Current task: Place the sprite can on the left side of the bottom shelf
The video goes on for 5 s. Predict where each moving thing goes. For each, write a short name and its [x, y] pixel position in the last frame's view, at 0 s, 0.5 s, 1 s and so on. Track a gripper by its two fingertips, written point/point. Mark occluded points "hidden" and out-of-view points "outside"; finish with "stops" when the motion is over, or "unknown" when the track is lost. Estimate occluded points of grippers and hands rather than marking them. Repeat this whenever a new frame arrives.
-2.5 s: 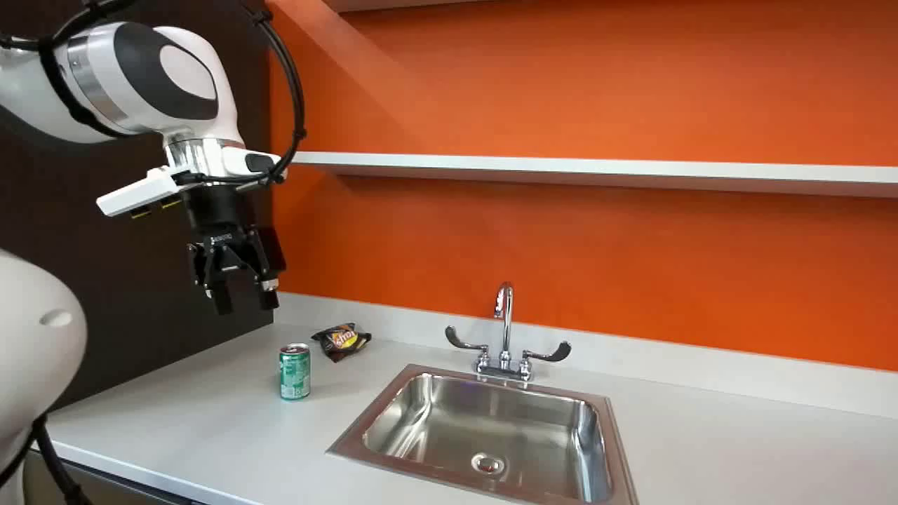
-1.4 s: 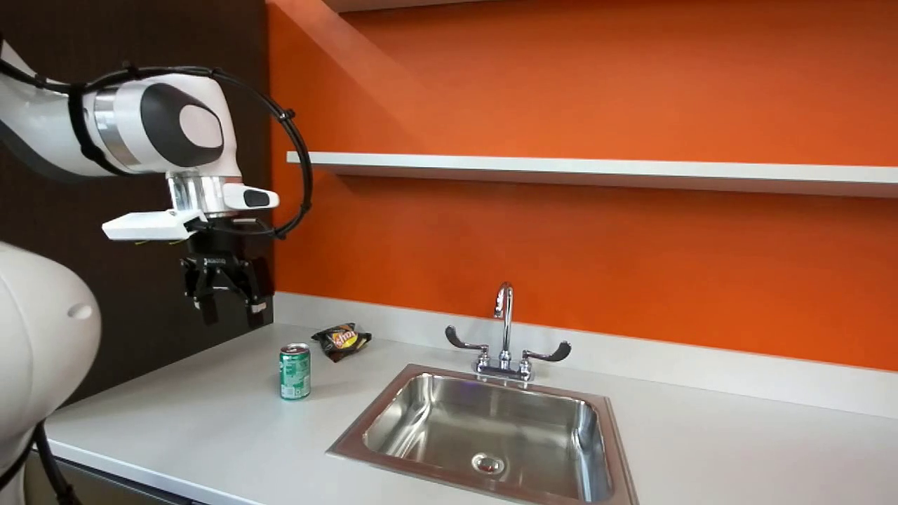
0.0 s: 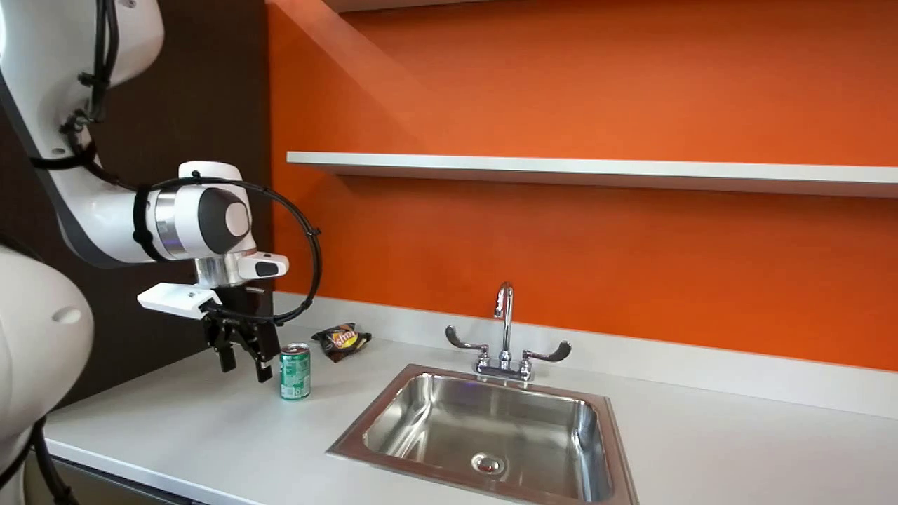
gripper: [266, 378]/[230, 370] [278, 384]/[244, 376] [290, 385]/[258, 376] [295, 383]/[266, 372] [301, 375]/[277, 361] [306, 370]/[282, 355] [303, 368]/[279, 354] [303, 367]/[279, 353] [305, 365]/[280, 351] [303, 368]/[285, 358] [306, 367]/[290, 358]

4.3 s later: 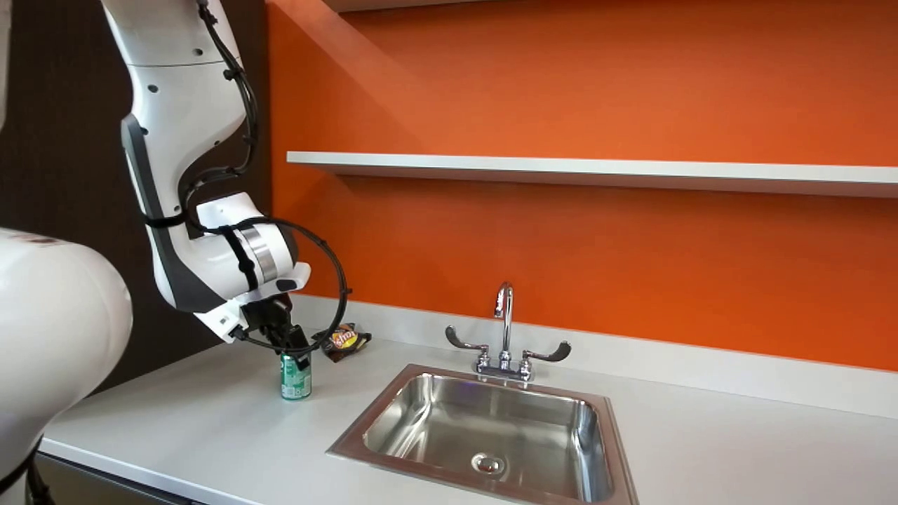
green Sprite can: [295, 372] [297, 369] [298, 368] [298, 364] [282, 332] [280, 279] [272, 212] [269, 145] [282, 91] [312, 85] [332, 105]
gripper: [304, 366]/[280, 352] [304, 367]/[288, 358] [308, 367]/[292, 359] [305, 359]/[289, 353] [292, 324]/[274, 322] [292, 271]/[271, 272] [280, 200]/[259, 201] [276, 132]/[255, 134] [291, 78]/[271, 80] [323, 69]/[304, 72] [340, 94]/[323, 96]

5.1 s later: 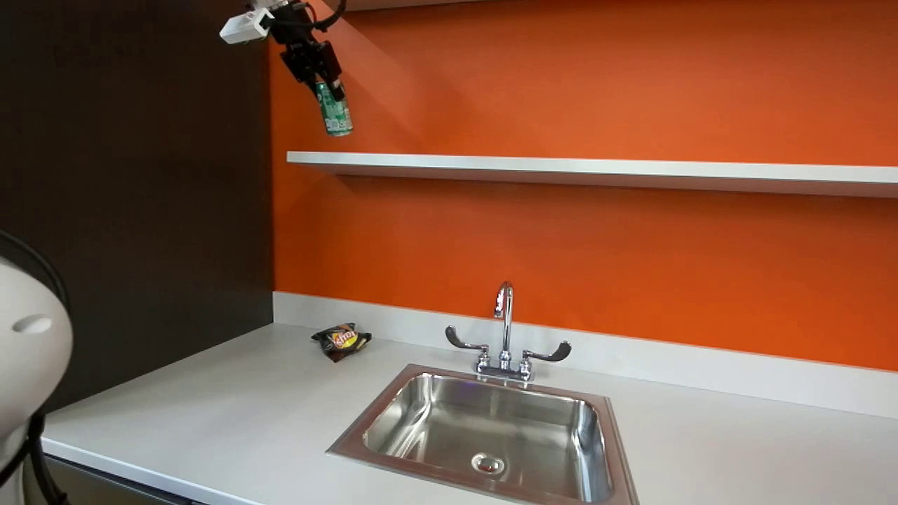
green Sprite can: [334, 108] [338, 116] [345, 121] [353, 125] [358, 128] [362, 131] stops
gripper: [342, 98]/[324, 99] [345, 108]/[329, 109] [353, 111]/[338, 111] [360, 119]/[345, 118] [366, 122]/[352, 122] [369, 124]/[356, 124] [374, 121]/[355, 121] [374, 118]/[355, 119] [370, 108]/[350, 111] [356, 105]/[328, 114] [323, 112]/[286, 126]

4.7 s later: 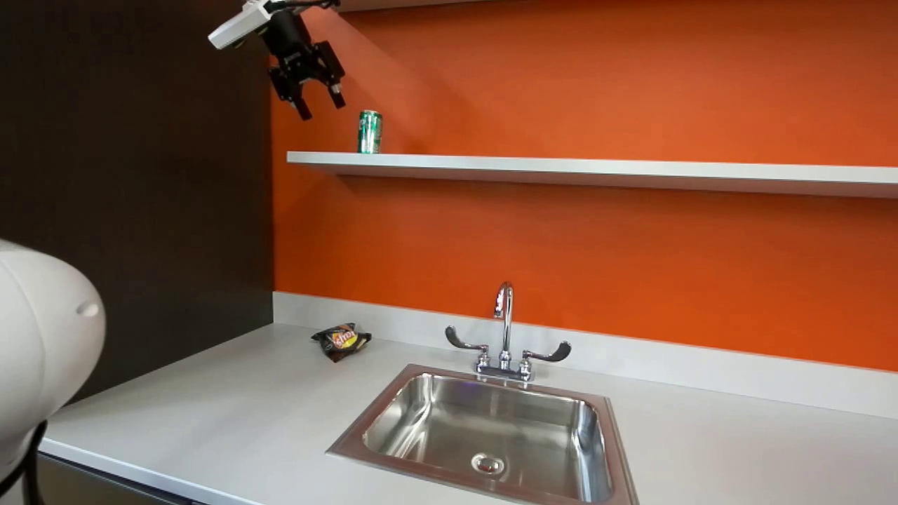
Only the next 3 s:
gripper: [343, 107]/[310, 119] [308, 124]/[269, 140] [297, 189]/[256, 206] [298, 260]/[254, 273] [290, 298]/[246, 300] [284, 311]/[237, 311] [282, 321]/[234, 322]

